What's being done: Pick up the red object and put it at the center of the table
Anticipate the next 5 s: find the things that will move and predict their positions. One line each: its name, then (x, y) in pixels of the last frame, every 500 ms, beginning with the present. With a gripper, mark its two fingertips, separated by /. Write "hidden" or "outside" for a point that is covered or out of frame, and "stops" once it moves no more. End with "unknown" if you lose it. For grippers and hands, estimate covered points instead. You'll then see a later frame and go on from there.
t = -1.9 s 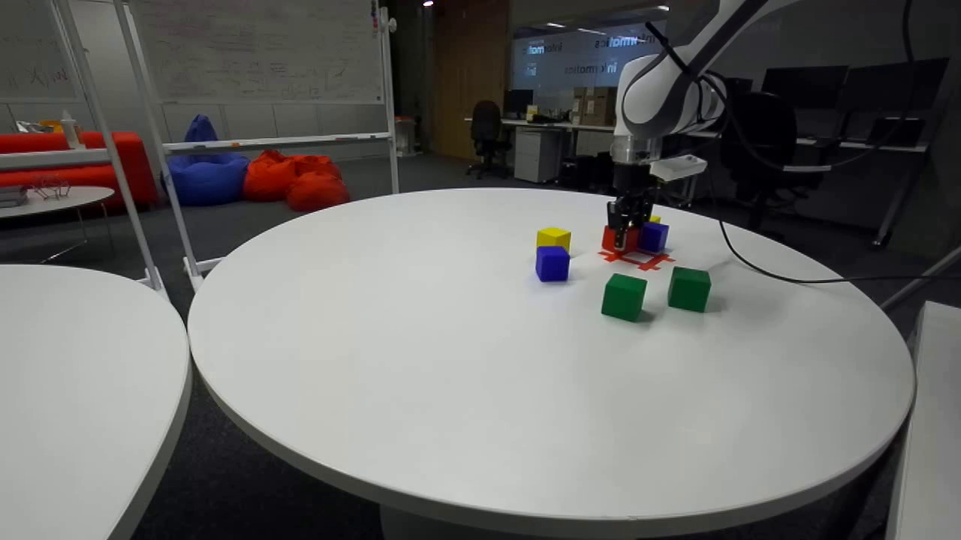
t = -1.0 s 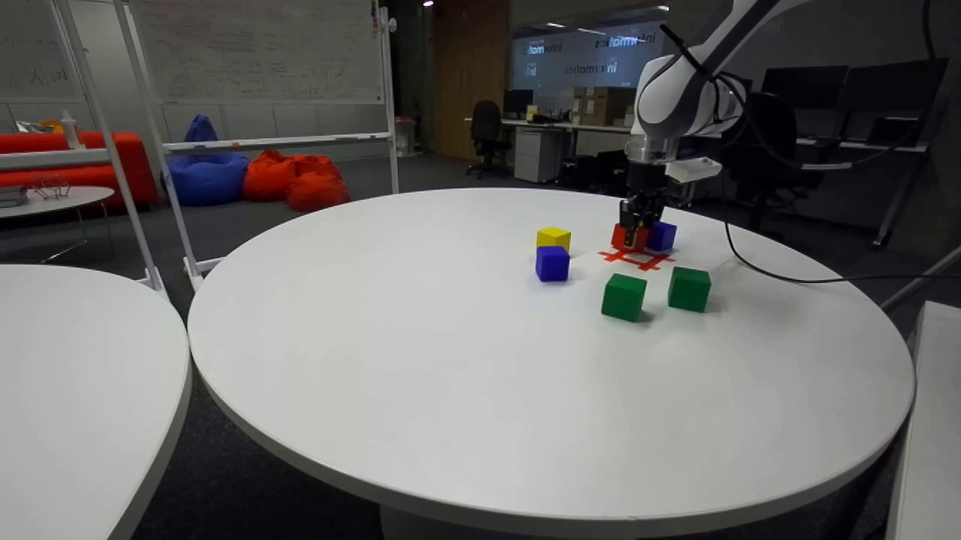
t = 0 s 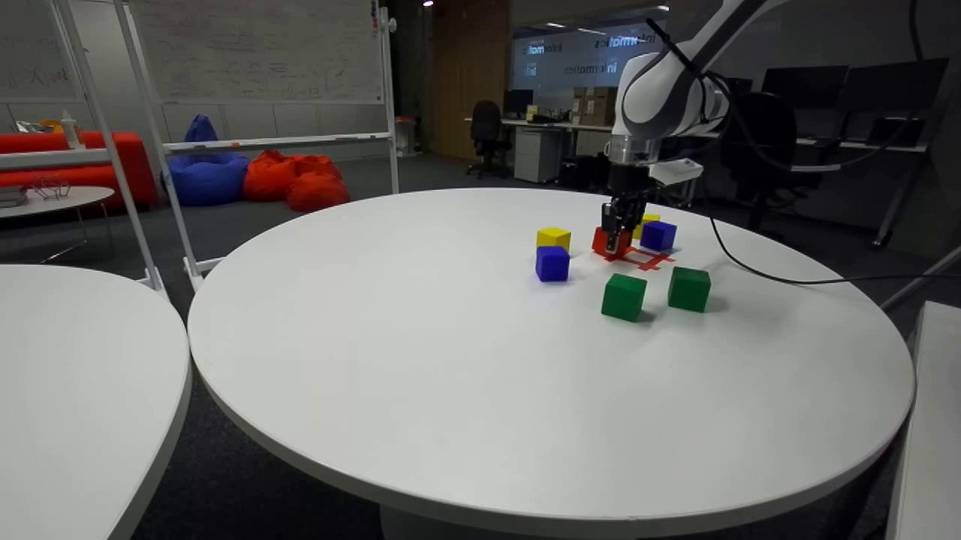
red cube: (611, 241) (614, 240) (619, 240) (620, 239) (620, 239) (620, 239) (621, 238) (626, 237) (631, 239) (635, 241) (639, 244)
gripper: (625, 246)/(613, 252) (628, 246)/(615, 251) (634, 245)/(620, 250) (635, 244)/(622, 249) (635, 244)/(622, 249) (635, 244)/(622, 249) (635, 244)/(621, 249) (641, 244)/(627, 249) (649, 244)/(635, 248) (652, 244)/(639, 249) (655, 254)/(643, 259)

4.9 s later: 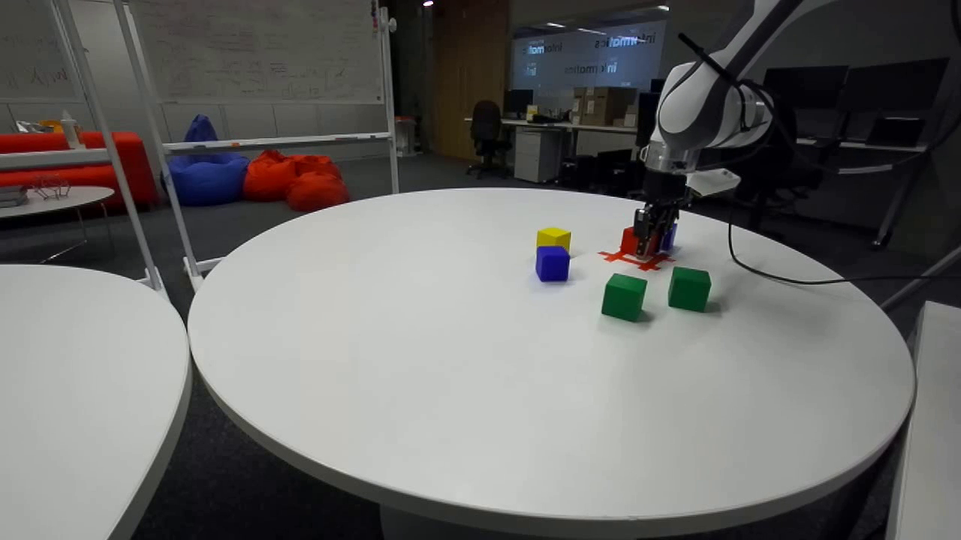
gripper: (654, 252)/(642, 257) (658, 258)/(645, 265) (662, 255)/(643, 265) (662, 255)/(643, 264) (662, 255)/(643, 264) (662, 255)/(643, 264) (662, 255)/(643, 264) (661, 253)/(642, 263) (658, 245)/(639, 255) (669, 231)/(651, 242) (681, 216)/(664, 228)

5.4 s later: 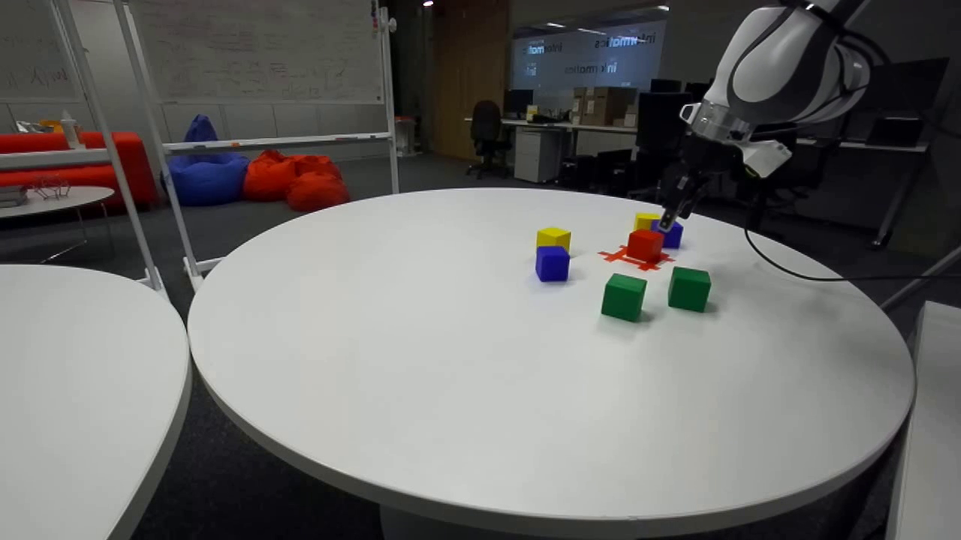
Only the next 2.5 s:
gripper: (680, 217)/(664, 229) (679, 212)/(663, 224) (688, 190)/(671, 202) (701, 172)/(685, 185) stops

